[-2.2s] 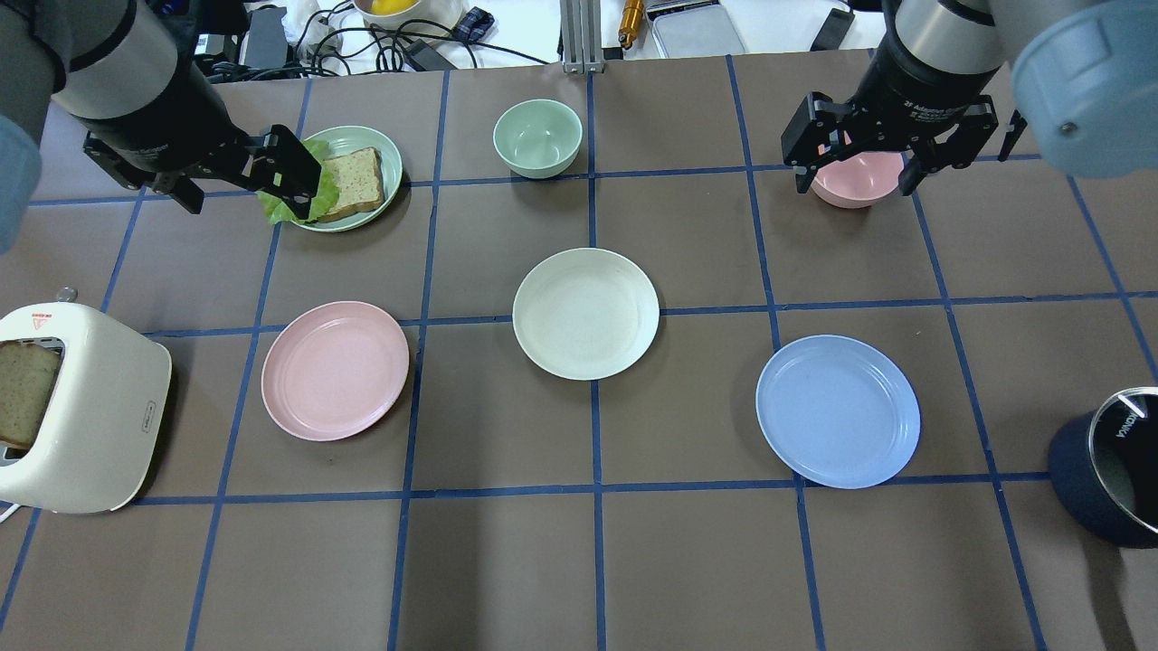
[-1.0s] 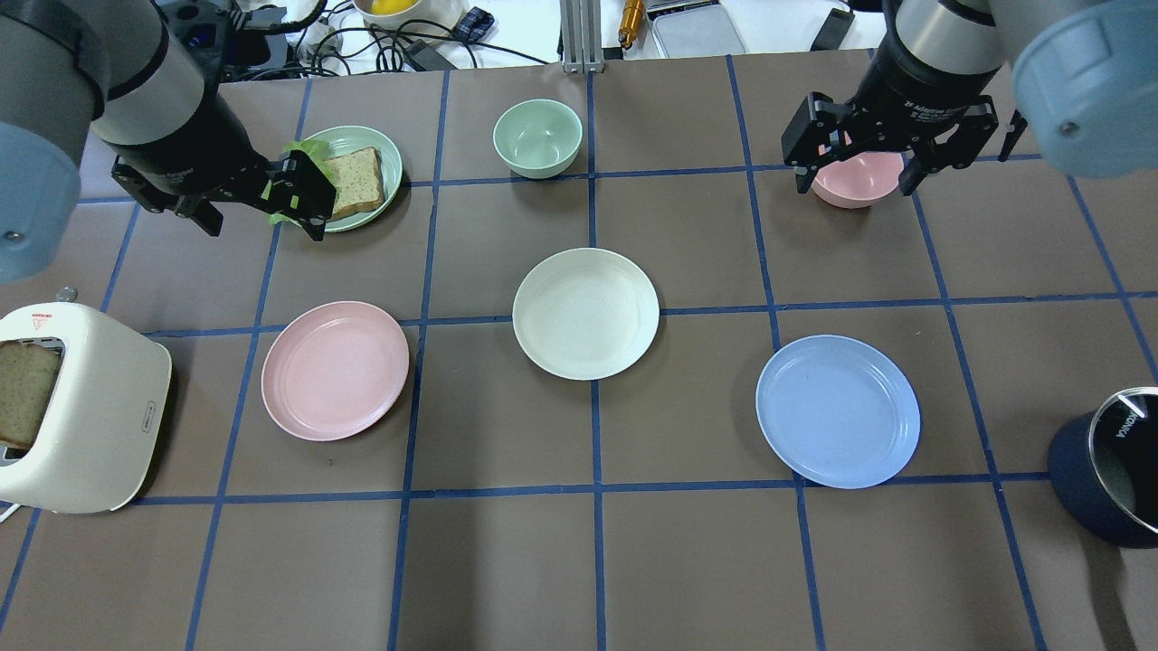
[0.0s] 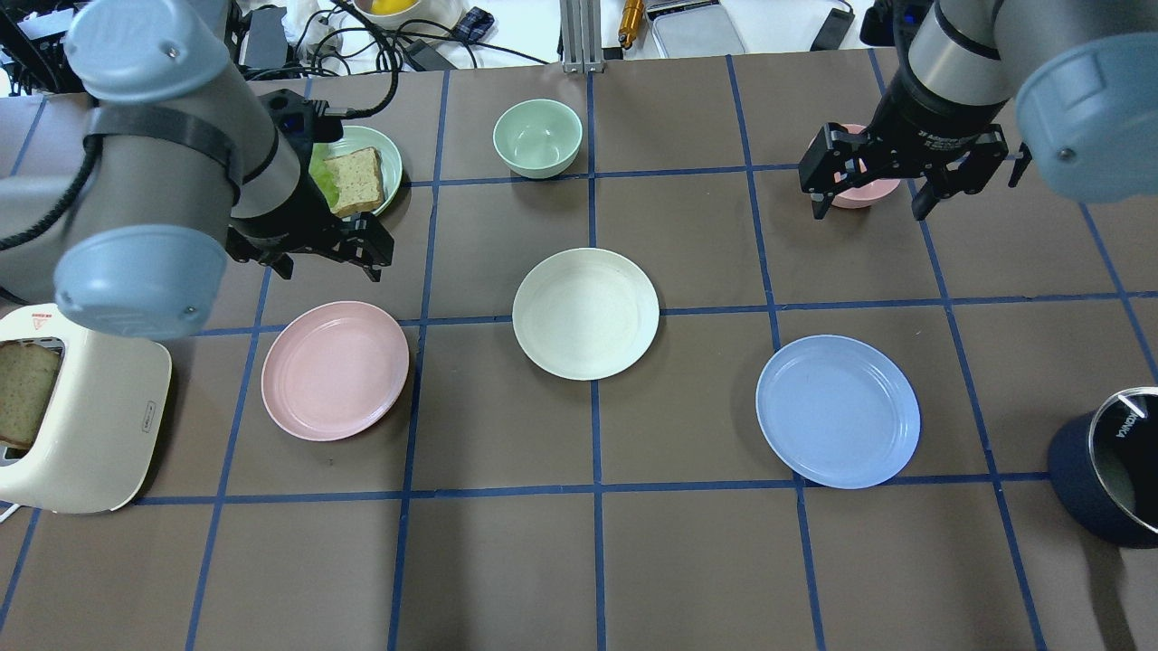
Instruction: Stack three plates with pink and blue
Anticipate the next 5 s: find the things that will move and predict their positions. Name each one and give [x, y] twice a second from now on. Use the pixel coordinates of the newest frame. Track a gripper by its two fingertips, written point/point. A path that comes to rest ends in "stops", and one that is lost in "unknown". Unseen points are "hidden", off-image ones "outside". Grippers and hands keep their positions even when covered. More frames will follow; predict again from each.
pink plate: [335, 371] [335, 371] [335, 371] [335, 371] [335, 371] [335, 371] [335, 371] [331, 370] [326, 363] [325, 327] [332, 257]
blue plate: [838, 411] [838, 411] [838, 411] [838, 411] [838, 411] [838, 411] [835, 409] [834, 403] [844, 383] [861, 350] [873, 323]
robot's left gripper: [293, 271]/[374, 273] [334, 301]/[408, 303] [350, 336]/[415, 338] [367, 353]/[416, 353] [374, 361]/[418, 361] [379, 364]/[415, 363] [384, 366]/[418, 366] [391, 363]/[419, 364] [394, 360]/[399, 360] [394, 333]/[397, 334] [406, 267]/[409, 267]
robot's right gripper: [820, 210]/[911, 213] [848, 266]/[930, 272] [845, 344]/[918, 347] [866, 382]/[932, 387] [875, 397]/[930, 404] [883, 400]/[929, 406] [891, 404]/[914, 407] [905, 404]/[907, 405] [919, 383]/[921, 383] [941, 346]/[944, 346] [954, 319]/[957, 320]

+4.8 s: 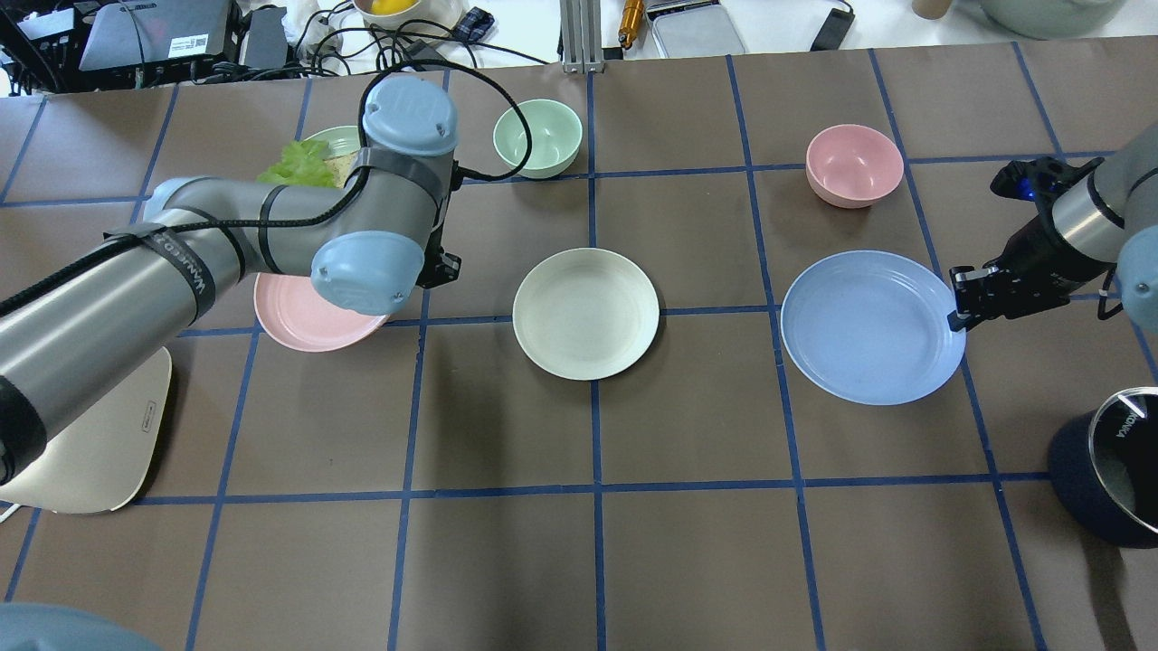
pink plate: [327, 284] [368, 240] [442, 232] [504, 245] [534, 264] [562, 282] [575, 303] [578, 312] stops
blue plate: [872, 327] [876, 317] [879, 311] [881, 307] [883, 308] [886, 309] [887, 311] [888, 309] [887, 310] [884, 311] [876, 309]
robot's left gripper: [400, 293]/[403, 293] [431, 234]/[434, 235] [512, 229]/[516, 229] [580, 248]/[583, 249] [619, 271]/[622, 272] [640, 286]/[643, 287] [645, 307]/[648, 307] [645, 312]/[648, 313] [648, 309]/[651, 310] [645, 308]/[652, 309] [632, 292]/[670, 298]
robot's right gripper: [952, 326]/[955, 326] [955, 315]/[958, 316] [961, 306]/[963, 306] [962, 304]/[965, 304] [966, 304]/[969, 304] [967, 305]/[970, 305] [969, 305]/[972, 306] [970, 304]/[973, 305] [968, 305]/[971, 305] [967, 306]/[970, 306] [958, 303]/[960, 304]

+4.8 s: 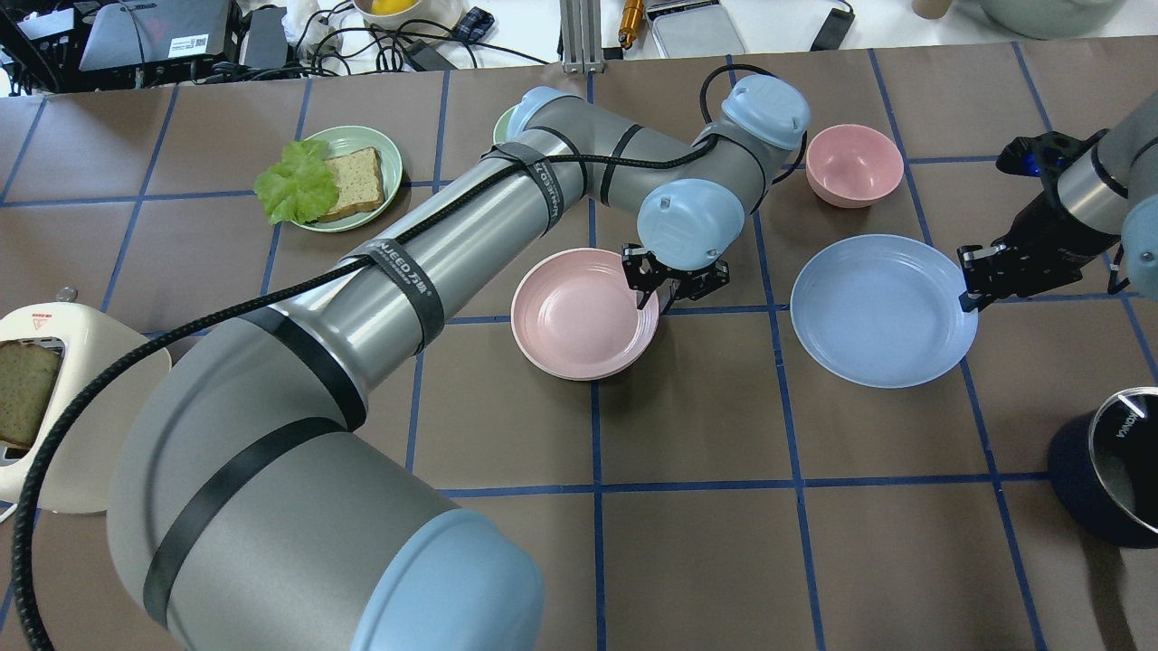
blue plate: [883, 311] [858, 305] [805, 300] [712, 293] [629, 289] [609, 302] [591, 311] stops
robot's left gripper: [640, 301]/[659, 304] [619, 257]/[686, 267] [568, 163]/[650, 170] [484, 118]/[575, 129] [397, 131]/[491, 138] [317, 154]/[411, 156] [274, 191]/[364, 193] [280, 214]/[377, 213] [299, 240]/[398, 239] [306, 241]/[403, 241] [302, 220]/[399, 224]
robot's right gripper: [963, 305]/[967, 305] [941, 301]/[945, 301] [852, 294]/[855, 294] [770, 273]/[773, 274] [702, 296]/[705, 296] [669, 316]/[672, 316] [650, 303]/[679, 311] [671, 238]/[740, 251] [719, 196]/[801, 200] [792, 191]/[885, 182] [792, 191]/[885, 181]

